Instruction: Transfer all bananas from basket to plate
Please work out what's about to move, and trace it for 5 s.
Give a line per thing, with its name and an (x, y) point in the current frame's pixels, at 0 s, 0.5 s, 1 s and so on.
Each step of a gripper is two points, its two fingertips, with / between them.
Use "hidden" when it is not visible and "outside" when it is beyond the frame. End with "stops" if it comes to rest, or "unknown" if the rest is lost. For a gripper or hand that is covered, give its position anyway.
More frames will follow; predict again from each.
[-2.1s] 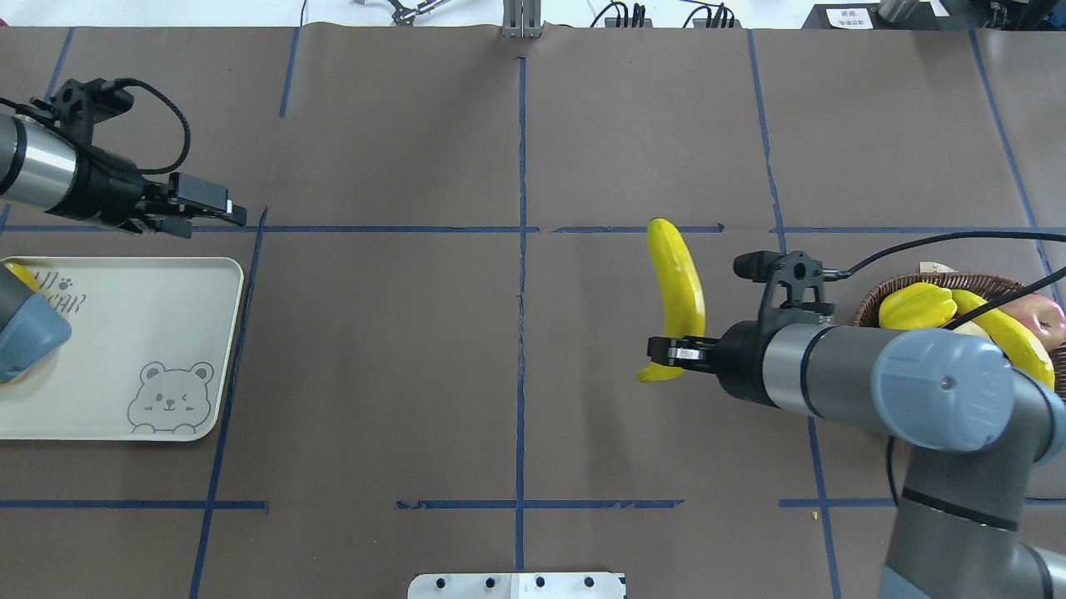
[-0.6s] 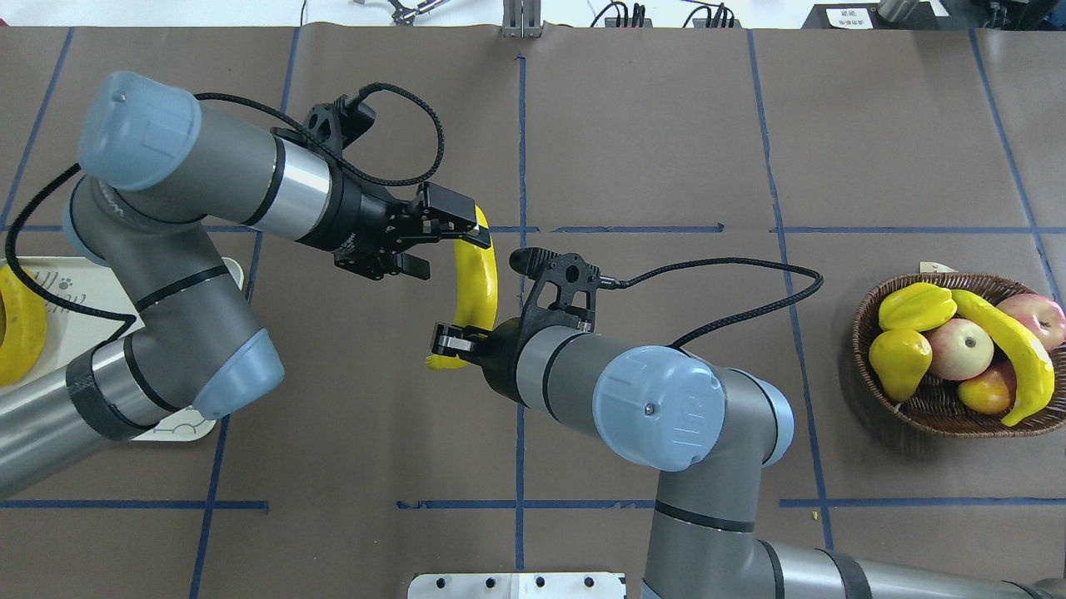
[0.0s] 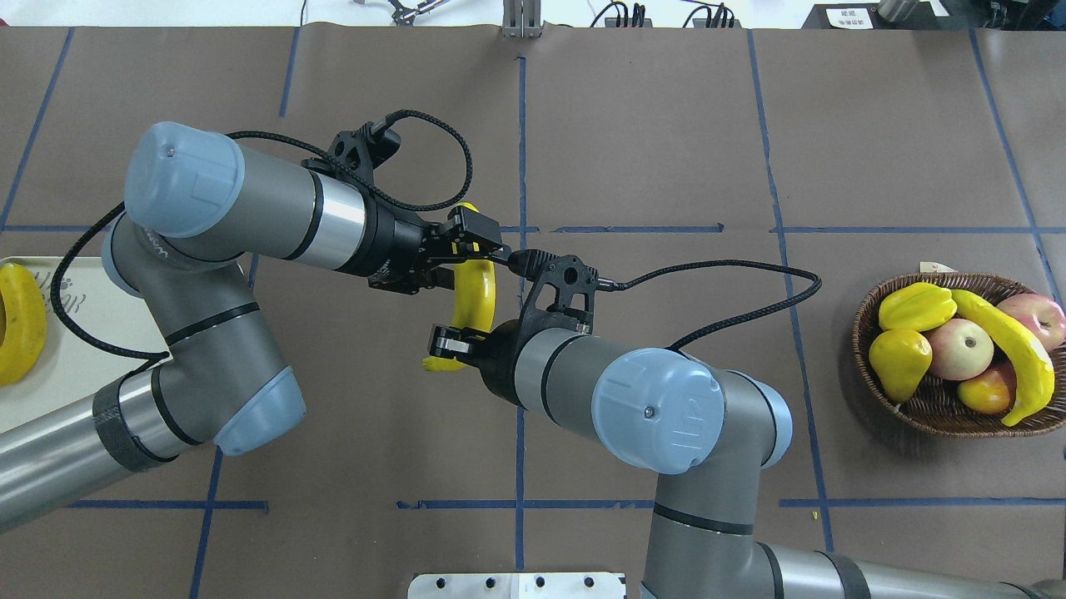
smooth yellow banana: (471, 289) (471, 289) (462, 285) (407, 294) (295, 308) (177, 309) (80, 317) (59, 320) stops
robot's left gripper: (459, 284)/(511, 258) (478, 270)/(499, 259) (471, 263)/(492, 252) (424, 272)/(444, 261) (305, 287)/(325, 276) (154, 280)/(175, 266) (68, 293)/(89, 279) (4, 286)/(47, 265) (6, 259)/(69, 235) (34, 265)/(97, 243) (37, 267)/(101, 245)
robot's right gripper: (437, 335)/(466, 340) (435, 338)/(467, 344) (422, 332)/(487, 344) (489, 326)/(555, 340) (599, 308)/(664, 323) (703, 329)/(777, 328) (836, 320)/(912, 309) (911, 325)/(988, 310) (975, 357)/(1050, 337) (1001, 374)/(1064, 357) (1011, 391)/(1064, 376)

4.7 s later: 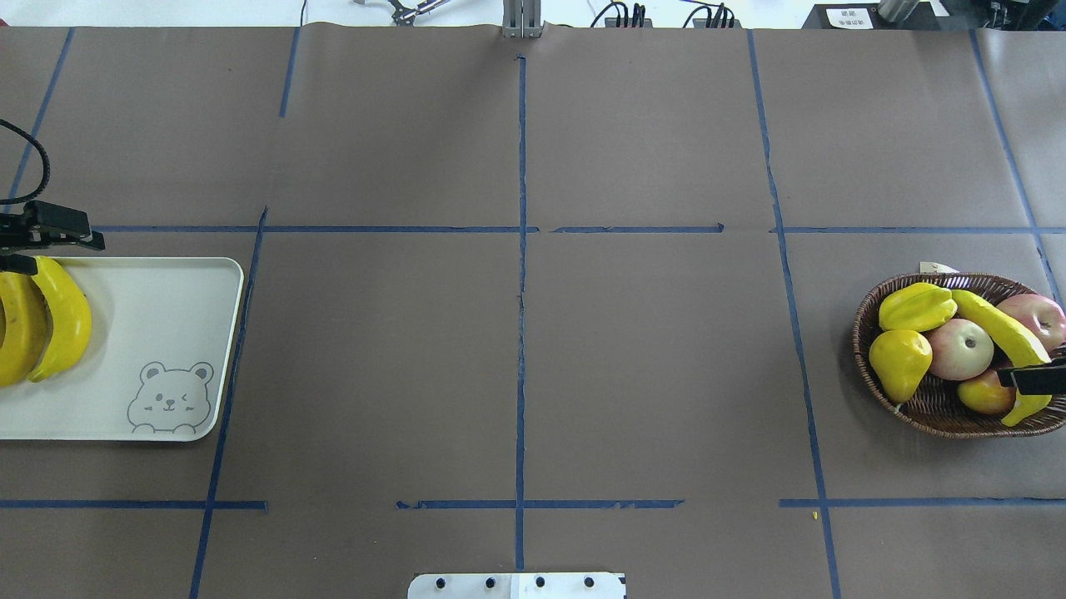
slender yellow banana: (1014, 346) (1014, 346) (1014, 346) (1010, 349) (1016, 343) (1025, 327) (994, 307) (925, 274) (789, 265) (645, 276) (565, 289)
robot's left gripper: (37, 266)/(100, 244) (38, 267)/(101, 245) (38, 268)/(101, 247) (41, 272)/(104, 251) (42, 273)/(106, 252) (51, 275)/(114, 255) (57, 274)/(119, 255) (103, 268)/(160, 253) (221, 241)/(274, 222) (317, 253)/(369, 219) (374, 250)/(426, 196)
robot's right gripper: (1006, 382)/(1063, 366) (1013, 394)/(1064, 380) (997, 381)/(1042, 369) (995, 376)/(1024, 368) (1009, 366)/(1032, 361) (1023, 349)/(1046, 344) (1005, 331)/(1030, 327) (928, 287)/(954, 283) (774, 277)/(800, 274) (628, 288)/(655, 289) (533, 309)/(561, 312)

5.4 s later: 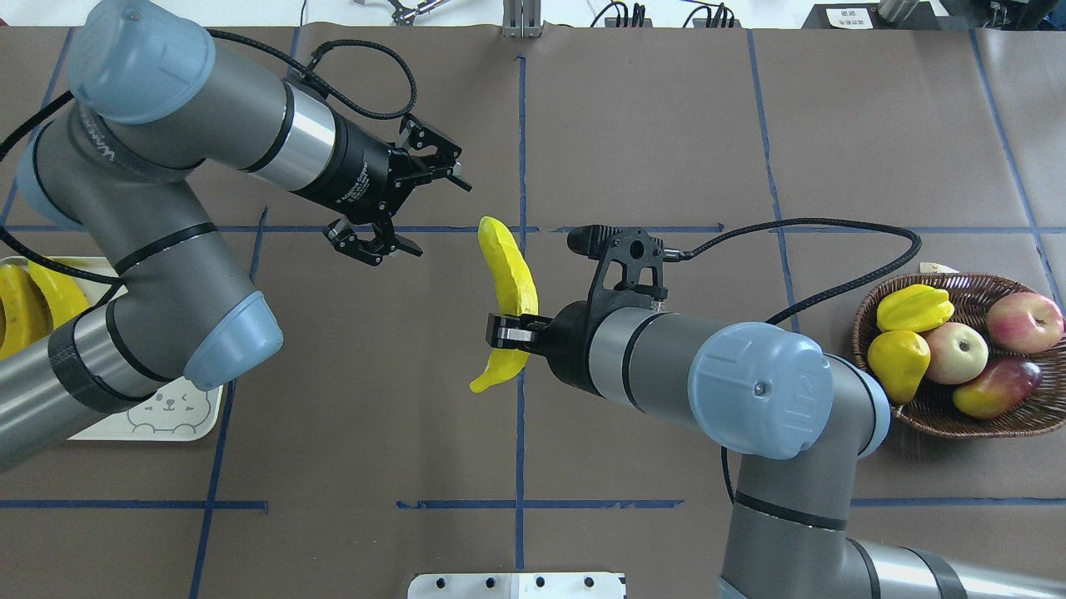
slender yellow banana: (510, 301) (502, 310) (495, 320) (490, 326) (488, 328) (490, 328) (467, 324) (388, 311) (253, 313) (148, 321) (81, 324)
robot's left gripper: (419, 249)/(465, 189) (448, 278)/(494, 221) (467, 310)/(512, 258) (475, 304)/(509, 265) (482, 299)/(503, 274) (484, 295)/(503, 274) (471, 289)/(489, 269) (390, 278)/(408, 260) (247, 278)/(266, 263) (118, 298)/(141, 287) (80, 298)/(104, 287)
robot's right gripper: (491, 323)/(520, 326) (476, 329)/(505, 332) (472, 334)/(501, 336) (470, 341)/(499, 344) (469, 342)/(498, 344) (465, 342)/(502, 345) (456, 337)/(527, 343) (542, 310)/(611, 321) (683, 279)/(751, 285) (829, 283)/(895, 267) (1026, 281)/outside

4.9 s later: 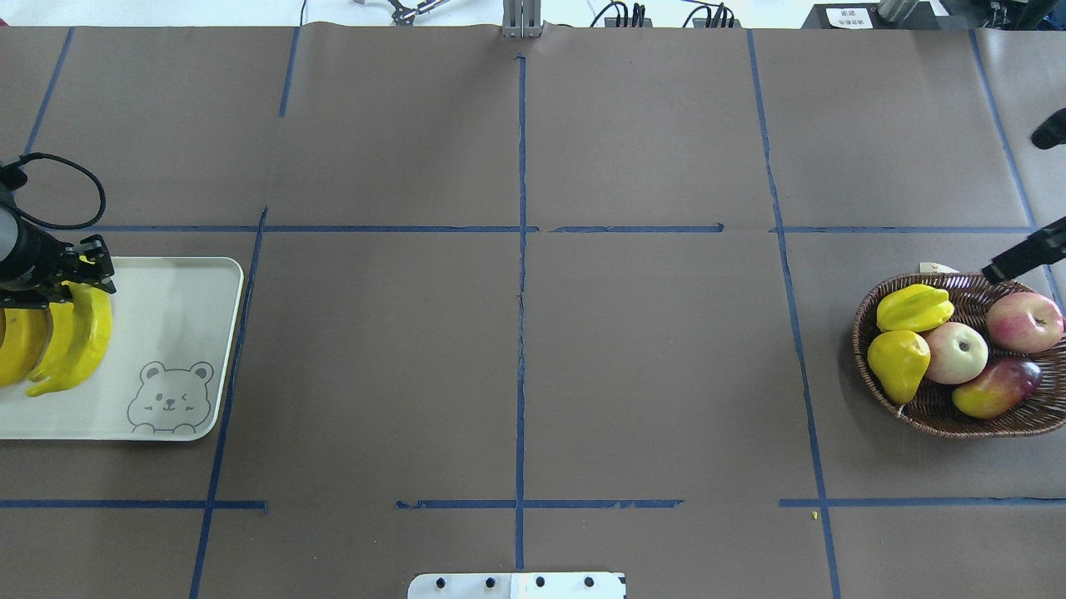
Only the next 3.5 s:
slender yellow banana: (85, 326) (68, 317) (97, 303) stops
robot's left gripper: (87, 301)/(111, 290) (64, 278)/(86, 267) (42, 266)/(90, 243) outside/(35, 229) outside outside outside outside
robot's right gripper: (977, 278)/(1037, 249) outside outside outside outside outside stops

